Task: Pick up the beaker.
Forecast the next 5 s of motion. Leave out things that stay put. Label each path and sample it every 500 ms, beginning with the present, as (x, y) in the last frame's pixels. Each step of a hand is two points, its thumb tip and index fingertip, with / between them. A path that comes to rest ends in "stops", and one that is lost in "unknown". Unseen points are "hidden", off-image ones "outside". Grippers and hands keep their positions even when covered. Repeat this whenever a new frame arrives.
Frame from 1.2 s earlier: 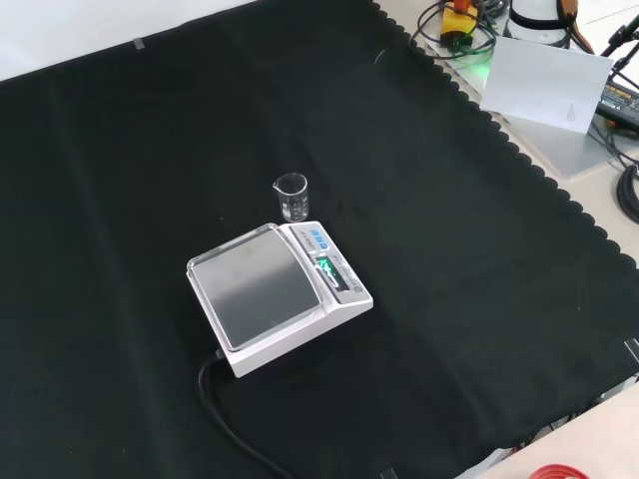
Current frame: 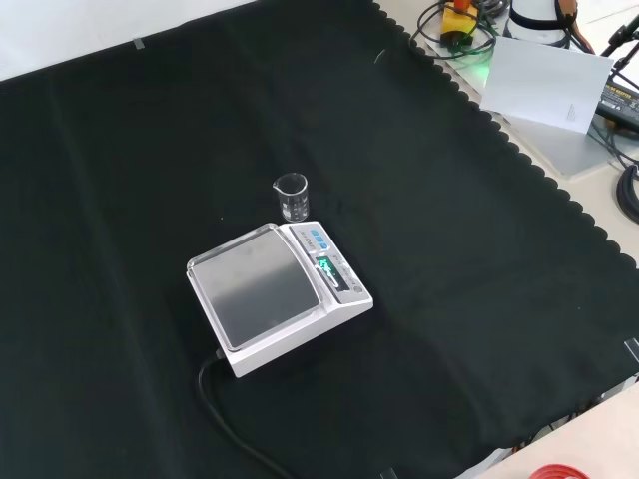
white five-fingered robot hand: outside outside outside (343, 22)/(305, 6) (350, 62)/(313, 43) (357, 104)/(316, 85) (350, 130)/(305, 113) (335, 146)/(288, 130) (323, 163)/(273, 149) (317, 185)/(262, 174) (313, 204)/(249, 194)

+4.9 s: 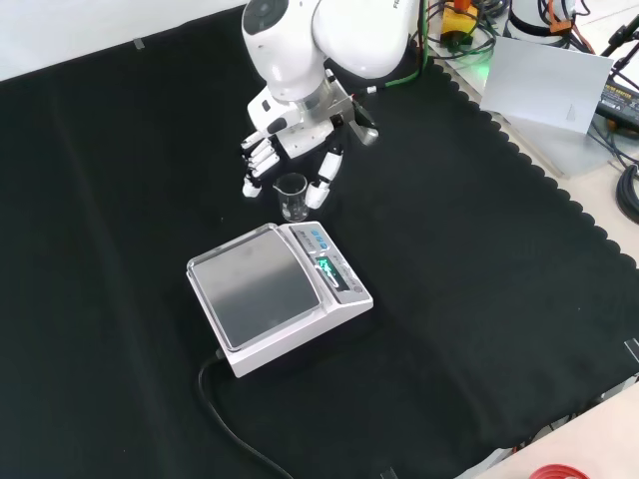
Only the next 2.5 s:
small clear glass beaker: (293, 198) (293, 198) (291, 197) (289, 195) (286, 190) (284, 176)
white five-fingered robot hand: (312, 204)/(250, 194) (314, 200)/(249, 190) (311, 196)/(253, 190) (308, 197)/(259, 195) (306, 192)/(261, 190) (304, 178)/(260, 174)

